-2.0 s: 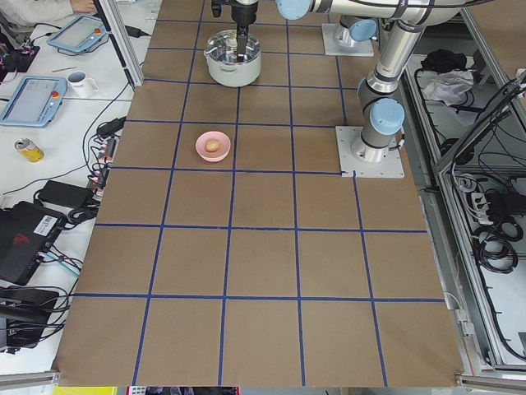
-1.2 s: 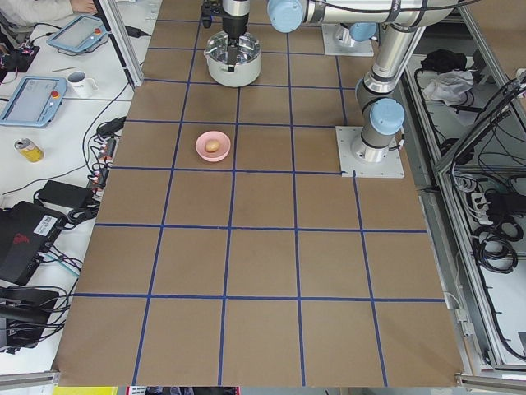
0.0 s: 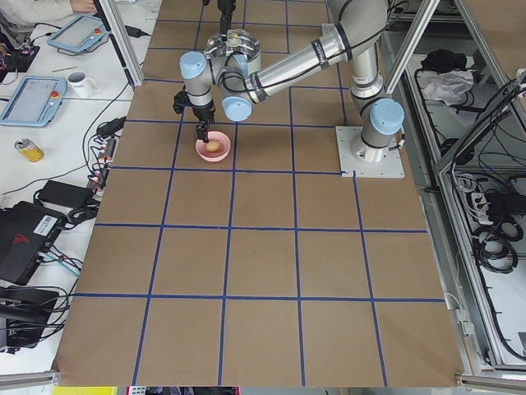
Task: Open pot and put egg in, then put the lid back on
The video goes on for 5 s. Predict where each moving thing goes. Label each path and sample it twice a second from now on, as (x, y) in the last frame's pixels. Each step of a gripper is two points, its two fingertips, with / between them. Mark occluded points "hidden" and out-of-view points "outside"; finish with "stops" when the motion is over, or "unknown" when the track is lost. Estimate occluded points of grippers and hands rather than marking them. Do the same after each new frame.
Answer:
brown egg: (212, 146) (212, 146) (212, 146) (212, 146) (212, 146) (212, 146) (210, 144) (206, 138) (208, 108) (210, 79) (214, 59)
glass pot lid: (233, 45) (233, 45) (233, 45) (233, 45) (234, 27) (235, 8) hidden hidden hidden hidden hidden
robot's left gripper: (206, 142)/(212, 125) (208, 152)/(214, 135) (211, 155)/(216, 139) (215, 156)/(220, 140) (217, 157)/(222, 142) (216, 157)/(220, 144) (214, 154)/(216, 147) (210, 146)/(212, 139) (215, 120)/(217, 113) (216, 83)/(218, 76) (221, 52)/(223, 45)
robot's right gripper: (225, 43)/(229, 32) (228, 45)/(232, 35) (230, 45)/(232, 39) (230, 44)/(231, 39) (228, 28)/(230, 23) outside outside stops

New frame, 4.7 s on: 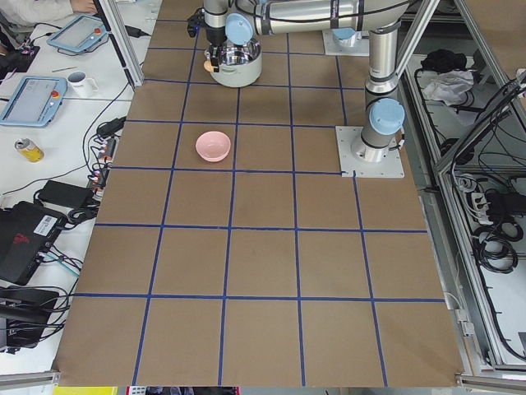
brown egg: (210, 66) (217, 55) (223, 44) (225, 50) (228, 53) (230, 54) (232, 55) (233, 53) stops
robot's left gripper: (217, 66)/(219, 59) (224, 49)/(225, 42) (227, 50)/(229, 44) (231, 56)/(232, 50) (234, 60)/(235, 54) (234, 63)/(235, 57) (234, 64)/(235, 58) (236, 64)/(238, 52) (235, 55)/(238, 41) (229, 45)/(233, 31) (208, 60)/(211, 45)
robot's right gripper: outside outside outside outside outside outside outside outside outside outside (231, 3)/outside

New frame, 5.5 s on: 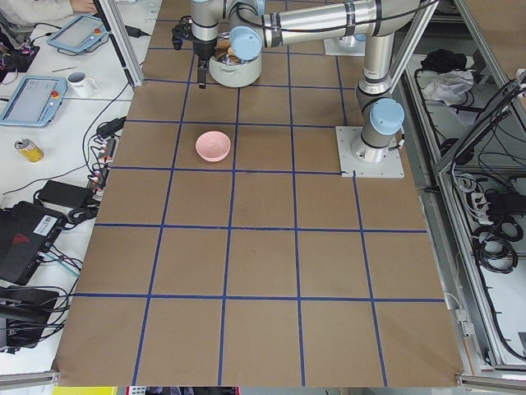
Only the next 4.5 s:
glass pot lid: (236, 25) (236, 38) (235, 40) (234, 42) (233, 43) stops
robot's left gripper: (202, 87)/(205, 70) (230, 74)/(232, 57) (245, 56)/(247, 40) stops
robot's right gripper: (234, 19)/(232, 13) (235, 34)/(233, 28) (233, 40)/(231, 34) (233, 43)/(231, 37) (232, 45)/(230, 39) (232, 45)/(230, 40) (232, 45)/(230, 40) (232, 35)/(228, 25) outside outside

